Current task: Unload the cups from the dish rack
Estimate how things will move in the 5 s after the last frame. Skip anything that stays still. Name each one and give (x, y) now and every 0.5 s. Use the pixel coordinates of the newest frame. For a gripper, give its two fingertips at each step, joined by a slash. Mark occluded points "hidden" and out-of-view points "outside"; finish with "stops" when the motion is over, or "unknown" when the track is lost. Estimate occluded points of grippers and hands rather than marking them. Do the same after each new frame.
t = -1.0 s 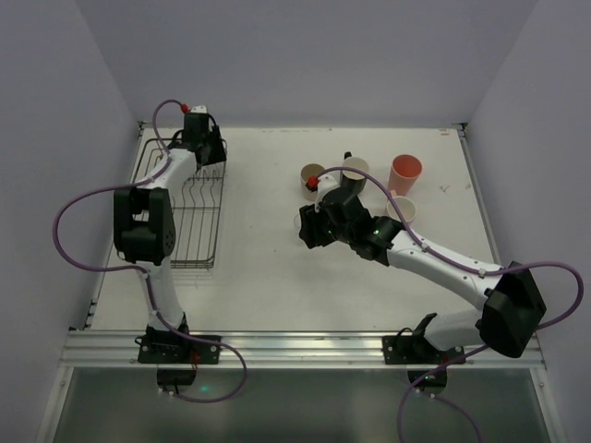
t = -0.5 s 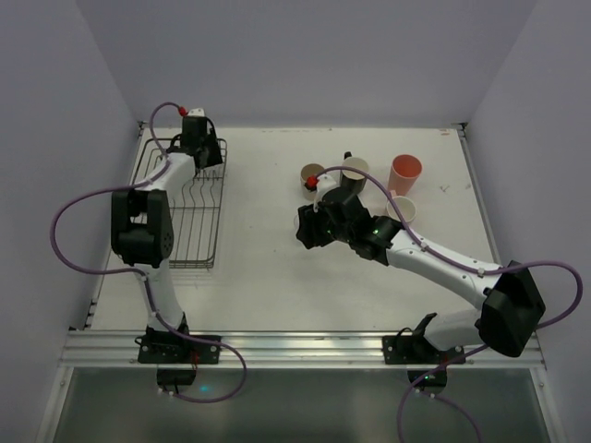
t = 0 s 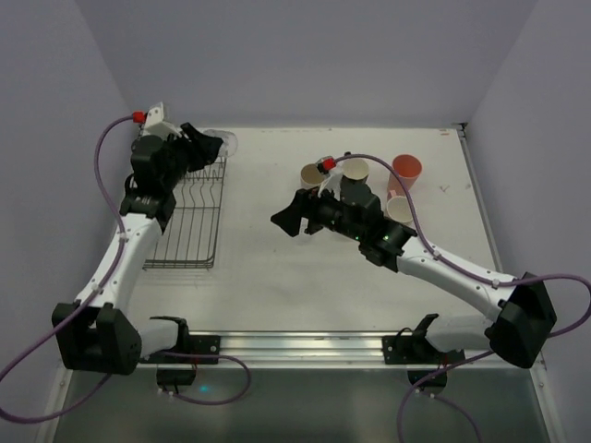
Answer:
clear glass cup: (221, 144) (254, 189) (262, 201) (282, 196) (301, 211) (306, 220) stops
robot's left gripper: (208, 143)/(221, 139) (248, 197)/(251, 200) (251, 205)/(255, 210) (210, 187)/(237, 193) (198, 207)/(228, 209) (197, 207)/(228, 210) (197, 208)/(228, 210) (195, 205)/(226, 202) (170, 172)/(197, 159) (163, 154)/(187, 143) (161, 163)/(182, 155)
robot's right gripper: (273, 217)/(291, 210) (269, 212)/(282, 205) (268, 207)/(269, 206) (279, 189)/(279, 189) (305, 220)/(305, 220) (301, 215)/(301, 215) (296, 217)/(296, 217) (291, 220)/(303, 214) (298, 220)/(311, 214) (296, 224)/(308, 218) (295, 225)/(307, 218)

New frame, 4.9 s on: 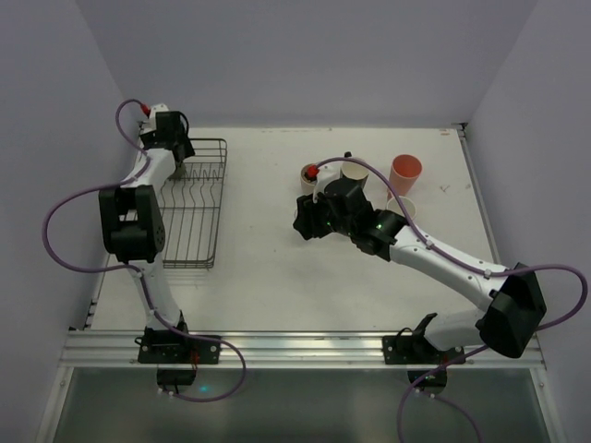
small olive-grey mug: (173, 166) (173, 166) hidden (222, 166) (252, 190) (269, 202) (273, 204) hidden hidden (332, 266) (332, 266)
robot's left gripper: (161, 159)/(182, 151) (164, 167)/(183, 160) (163, 158)/(182, 151) (192, 159)/(207, 150) (262, 197)/(266, 196) (269, 209)/(269, 206) (272, 207)/(271, 202) (246, 187)/(264, 188) (212, 212)/(243, 218) (209, 212)/(241, 219) (206, 211)/(238, 218)
robot's right gripper: (295, 224)/(308, 218) (294, 225)/(306, 219) (289, 226)/(303, 219) (278, 221)/(298, 214) (277, 214)/(289, 210) (270, 212)/(276, 210) (262, 215)/(264, 214) (292, 234)/(294, 233) (327, 270)/(328, 270) (319, 271)/(326, 269) (306, 255)/(334, 246)

